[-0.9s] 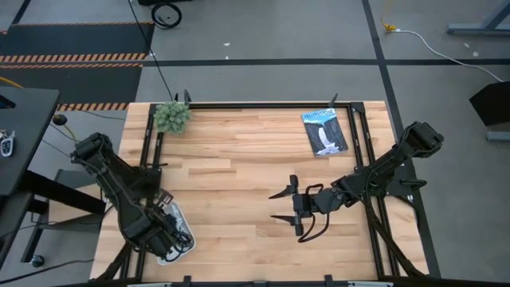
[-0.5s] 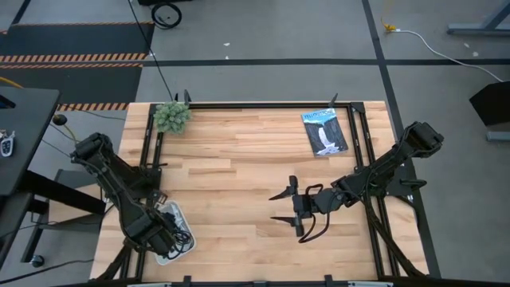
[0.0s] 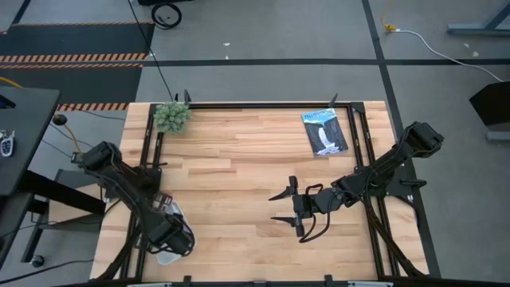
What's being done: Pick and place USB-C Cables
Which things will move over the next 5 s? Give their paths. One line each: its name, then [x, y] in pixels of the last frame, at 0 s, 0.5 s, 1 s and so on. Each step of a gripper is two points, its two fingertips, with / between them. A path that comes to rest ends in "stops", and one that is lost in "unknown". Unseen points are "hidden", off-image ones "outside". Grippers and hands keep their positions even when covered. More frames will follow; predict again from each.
robot's left gripper: [150, 219]/[149, 221] [156, 222]/[154, 226] [160, 215]/[156, 228] [177, 223]/[175, 233] [171, 240]/[168, 249] [192, 224]/[191, 229] [222, 201]/[221, 202] [216, 179]/[216, 180] [214, 162]/[214, 162] [208, 149]/[208, 149] [200, 145]/[200, 146]
robot's right gripper: [271, 219]/[269, 201] [271, 219]/[269, 201] [271, 219]/[269, 202] [272, 219]/[270, 202] [272, 219]/[270, 202] [277, 214]/[275, 196] [291, 199]/[289, 182] [301, 189]/[299, 172] [308, 173]/[308, 157] [310, 160]/[313, 149] [315, 153]/[317, 145]

